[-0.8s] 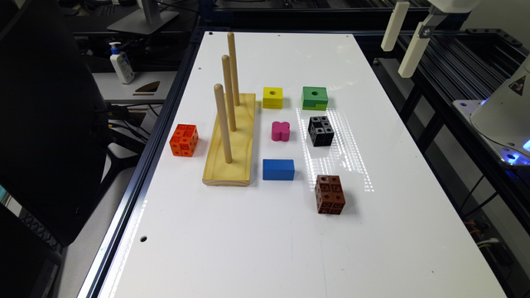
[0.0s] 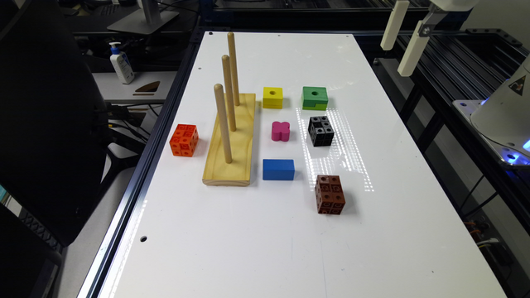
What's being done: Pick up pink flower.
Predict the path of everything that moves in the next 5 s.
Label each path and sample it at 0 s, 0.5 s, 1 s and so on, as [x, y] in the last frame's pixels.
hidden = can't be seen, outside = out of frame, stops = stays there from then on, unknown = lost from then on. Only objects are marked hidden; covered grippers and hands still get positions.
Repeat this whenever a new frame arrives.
gripper: [394, 56] [390, 54] [382, 53] [364, 52] [349, 52] [331, 53] [320, 55] [314, 65] [311, 66] [305, 66] [299, 77]

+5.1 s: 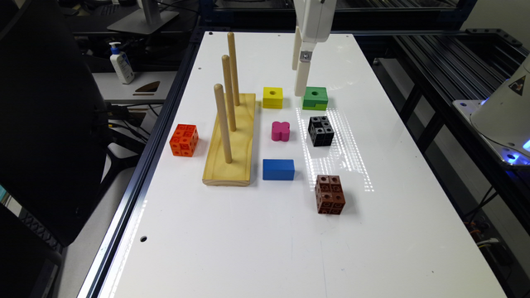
gripper: [299, 77] [297, 88] [296, 95] [296, 98] [291, 108] [287, 108] [284, 116] [284, 119] [281, 131] stops

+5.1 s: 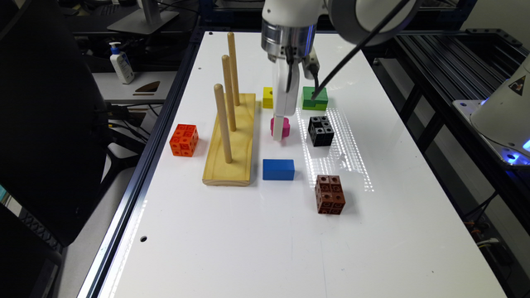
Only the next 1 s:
pink flower block: [280, 127] [282, 108] [284, 94]
gripper: [279, 127] [281, 109] [283, 95]

